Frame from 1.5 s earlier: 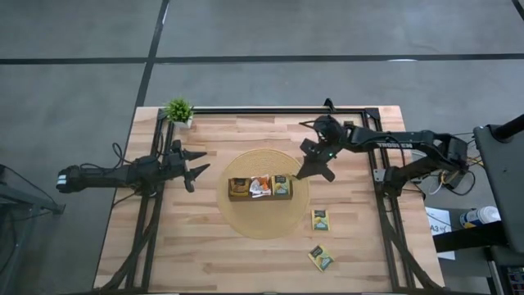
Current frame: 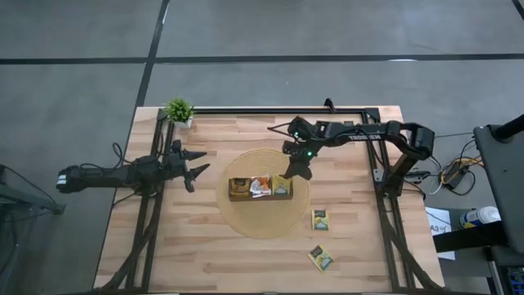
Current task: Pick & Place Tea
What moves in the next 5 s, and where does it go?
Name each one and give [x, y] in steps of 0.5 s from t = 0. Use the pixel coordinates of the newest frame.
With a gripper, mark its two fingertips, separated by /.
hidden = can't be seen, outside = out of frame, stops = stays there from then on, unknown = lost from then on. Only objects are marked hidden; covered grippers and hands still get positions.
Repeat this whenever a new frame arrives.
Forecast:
robot's right gripper: [284, 178]/[284, 178] [287, 183]/[287, 183] [287, 189]/[287, 189] [287, 193]/[287, 192] [286, 191]/[286, 190] [284, 185]/[283, 180] [291, 188]/[291, 184] [294, 189]/[294, 186] [300, 184]/[299, 181] [317, 200]/[317, 197] [324, 220]/[323, 216]

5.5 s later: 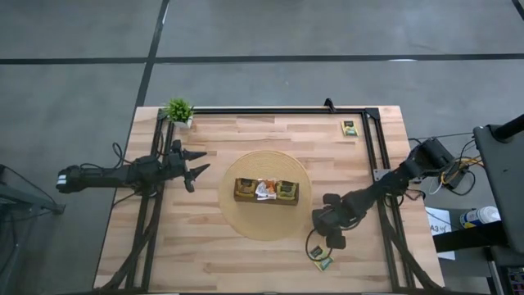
yellow-green tea bag: hidden hidden [312, 215] [291, 206] [288, 195] [286, 185] [286, 184] [287, 185] [288, 186] stops
robot's right gripper: [325, 231]/[325, 222] [322, 227]/[322, 221] [312, 221]/[312, 221] [292, 208]/[292, 208] [287, 196]/[287, 196] [291, 189]/[291, 189] [292, 192]/[293, 186] [292, 194]/[294, 184] [292, 193]/[294, 184] [291, 195]/[293, 185] [290, 187]/[293, 177]

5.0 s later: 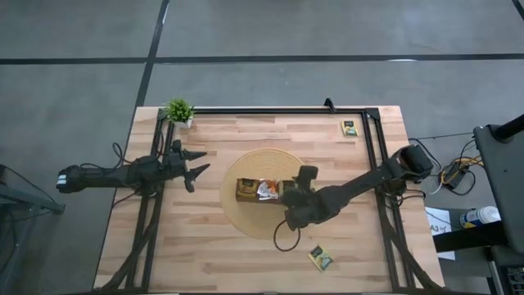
yellow-green tea bag: [321, 258] [321, 258] [321, 258] [321, 258] [321, 258] [321, 258] [321, 258] [321, 258] hidden hidden [291, 206]
robot's right gripper: [290, 187]/[293, 177] [290, 178]/[293, 169] [291, 183]/[293, 174] [287, 184]/[289, 175] [287, 178]/[291, 170] [288, 184]/[291, 175] [301, 191]/[303, 180] [327, 253]/[322, 242] [324, 261]/[319, 251] [316, 247]/[316, 246] [296, 209]/[296, 209]

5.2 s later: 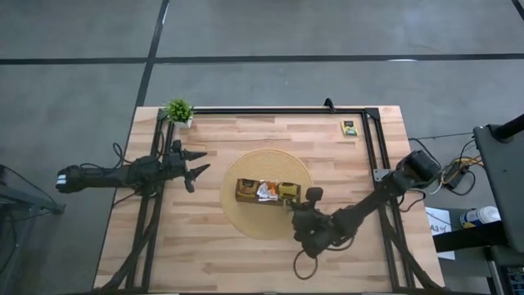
yellow-green tea bag: [291, 206] [291, 193] [287, 188] [287, 189] stops
robot's right gripper: [291, 204]/[291, 204] [289, 187]/[289, 187] [285, 191]/[285, 191] [287, 193]/[287, 193] [288, 196]/[290, 188] [288, 191]/[291, 182] [288, 191]/[291, 181] [292, 177]/[296, 167] [323, 147]/[332, 142] [339, 139]/[347, 136] [341, 134]/[350, 131]

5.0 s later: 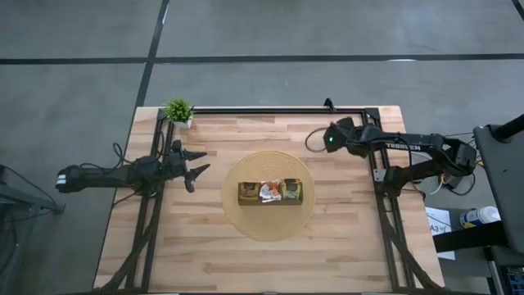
robot's right gripper: [341, 134]/[350, 131] [346, 130]/[355, 126] [344, 130]/[353, 129] [341, 134]/[350, 133] [341, 135]/[348, 134] [342, 138]/[343, 138] [333, 132]/[333, 132] [331, 130]/[333, 129] [333, 127]/[338, 125] [332, 123]/[344, 119] [326, 123]/[338, 121]

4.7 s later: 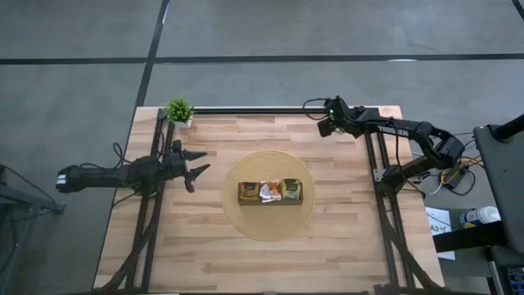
yellow-green tea bag: [345, 127] [343, 126] [338, 126] [329, 133] [326, 138] hidden hidden hidden hidden hidden [314, 163]
robot's right gripper: [330, 122]/[342, 118] [329, 124]/[340, 123] [328, 133]/[339, 131] [316, 143]/[327, 139] [312, 151]/[322, 145] [310, 154]/[317, 146] [315, 147]/[322, 139] [321, 146]/[329, 140] [325, 146]/[329, 143] [321, 149]/[322, 149] [318, 160]/[318, 160]

